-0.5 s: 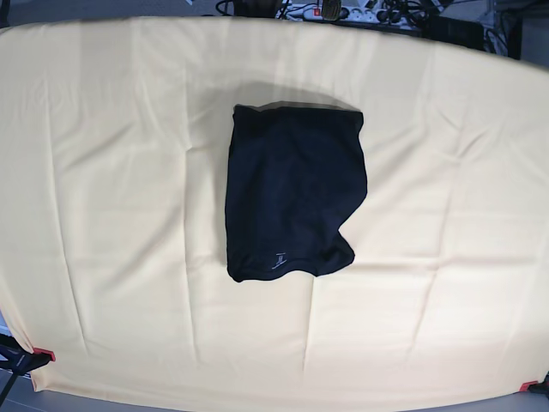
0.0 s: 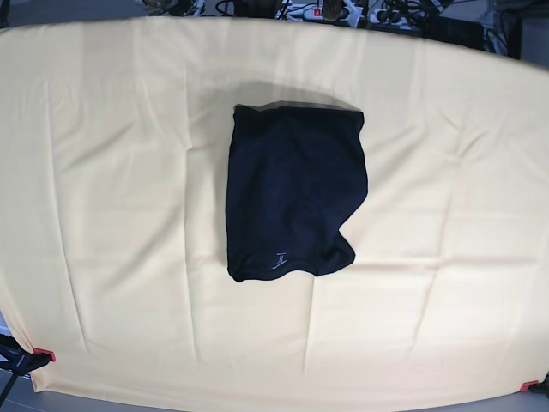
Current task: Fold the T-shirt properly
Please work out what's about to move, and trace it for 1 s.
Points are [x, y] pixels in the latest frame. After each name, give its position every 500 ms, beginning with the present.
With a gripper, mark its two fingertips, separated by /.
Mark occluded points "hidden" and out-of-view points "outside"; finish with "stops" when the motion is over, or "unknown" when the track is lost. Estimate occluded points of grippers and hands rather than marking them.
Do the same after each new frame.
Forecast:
robot's right gripper: [204, 9]/[203, 9] [232, 2]/[231, 2] outside

